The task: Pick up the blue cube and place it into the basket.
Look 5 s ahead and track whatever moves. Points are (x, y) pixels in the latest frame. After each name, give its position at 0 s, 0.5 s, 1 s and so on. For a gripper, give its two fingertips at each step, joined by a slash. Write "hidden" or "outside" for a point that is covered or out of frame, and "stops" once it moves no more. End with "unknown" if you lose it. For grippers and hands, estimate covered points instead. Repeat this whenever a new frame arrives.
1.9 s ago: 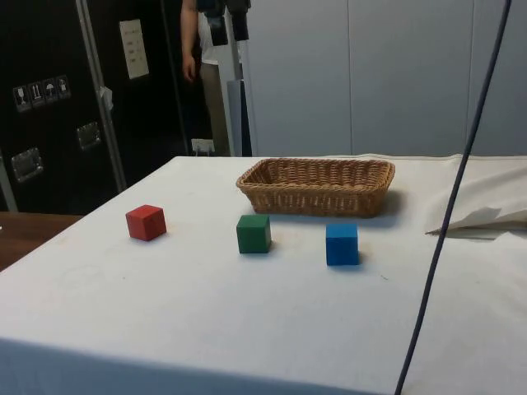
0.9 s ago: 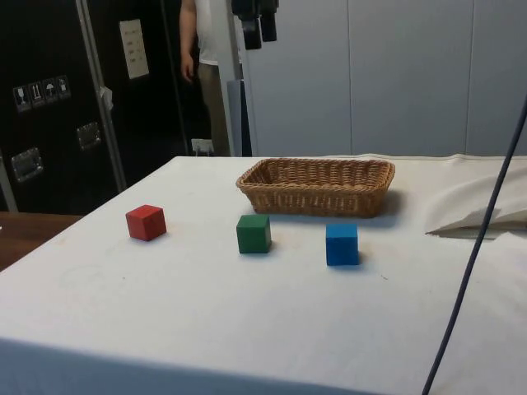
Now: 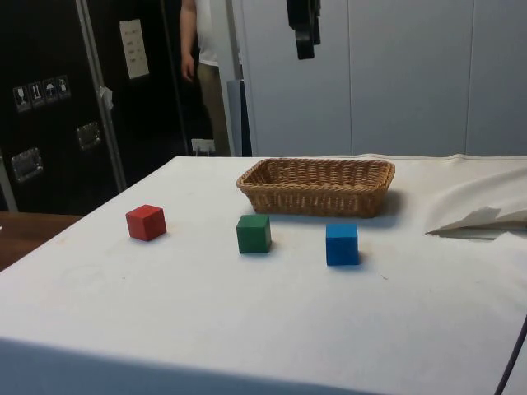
robot gripper: (306, 58)/(314, 44) (328, 65)/(332, 48) (338, 74)/(341, 56) (338, 92)/(341, 75) (335, 123)/(339, 105) (332, 161)/(336, 142) (335, 180)/(338, 159) (337, 199)/(339, 177) (338, 218)/(341, 195) (343, 227)/(344, 203) (340, 239)/(341, 214)

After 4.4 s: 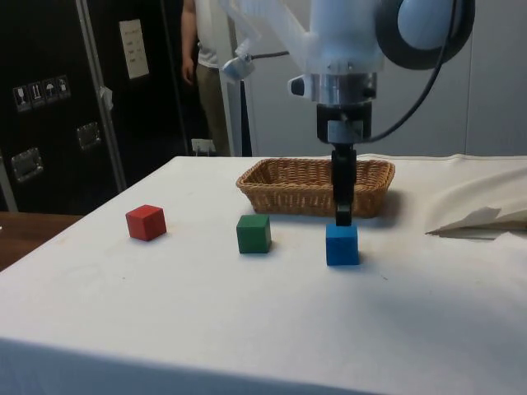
blue cube: (342, 244) (342, 244) (342, 244) (342, 244) (342, 244) (342, 244) (342, 244) (341, 238) (336, 212) (331, 190) (326, 184)
robot gripper: (343, 225)/(345, 201) (340, 236)/(342, 212) (340, 245)/(341, 221) (344, 251)/(344, 227) (344, 256)/(344, 232) (344, 257)/(344, 233) (344, 257)/(344, 235) (342, 252)/(342, 233) (336, 226)/(338, 208) (331, 203)/(333, 187) (326, 196)/(328, 181)

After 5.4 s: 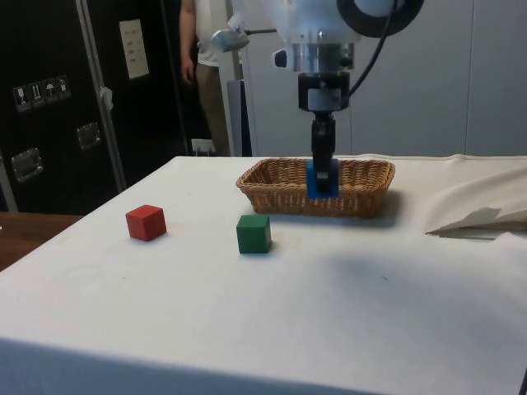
blue cube: (323, 179) (319, 172) (316, 166) (317, 161) (320, 158) (324, 157) (327, 160) (330, 173) (331, 177) (331, 180) (331, 182)
robot gripper: (323, 190)/(324, 175) (319, 183)/(322, 169) (315, 176)/(320, 164) (315, 171)/(322, 160) (318, 168)/(326, 158) (321, 165)/(330, 156) (323, 168)/(333, 159) (325, 181)/(337, 171) (324, 183)/(338, 171) (322, 185)/(340, 171) (315, 175)/(333, 162)

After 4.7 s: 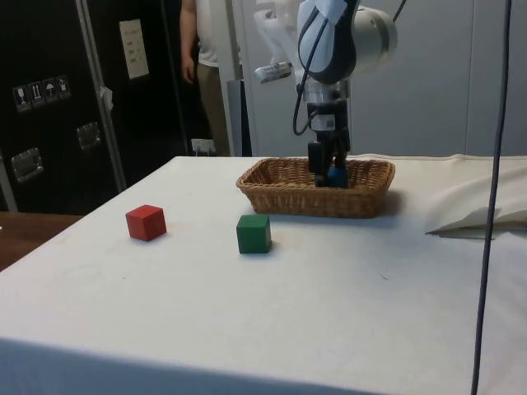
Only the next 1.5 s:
robot gripper: (321, 186)/(340, 171) (311, 168)/(328, 155) (300, 149)/(316, 139) (290, 133)/(304, 125)

